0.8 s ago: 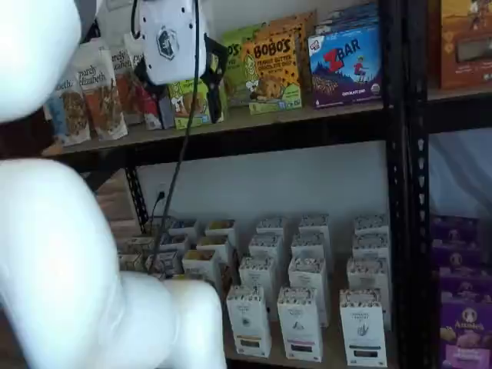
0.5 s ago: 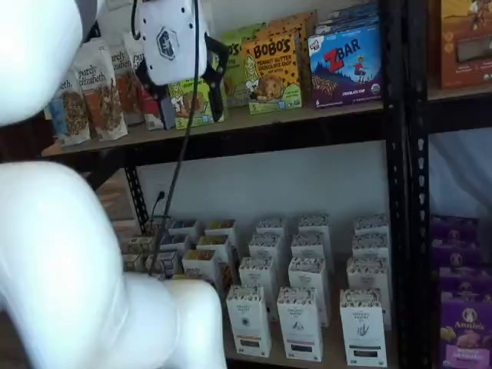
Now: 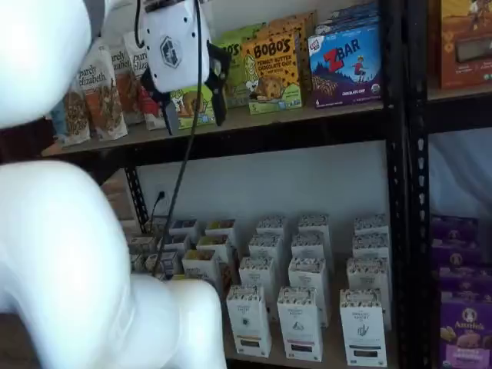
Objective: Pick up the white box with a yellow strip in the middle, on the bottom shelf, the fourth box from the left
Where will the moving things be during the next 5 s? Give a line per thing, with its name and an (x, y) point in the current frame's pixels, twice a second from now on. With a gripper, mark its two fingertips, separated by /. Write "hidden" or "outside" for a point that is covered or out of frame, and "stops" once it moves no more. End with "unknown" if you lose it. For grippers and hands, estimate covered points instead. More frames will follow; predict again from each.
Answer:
gripper: (175, 122)/(219, 114) (185, 145)/(226, 139) (196, 171)/(235, 166) (202, 199)/(239, 196) (208, 226)/(242, 223) (207, 243)/(239, 242) (210, 258)/(241, 256) (214, 265)/(243, 263) (219, 270)/(247, 269) (223, 274)/(251, 272) (230, 277)/(257, 276)

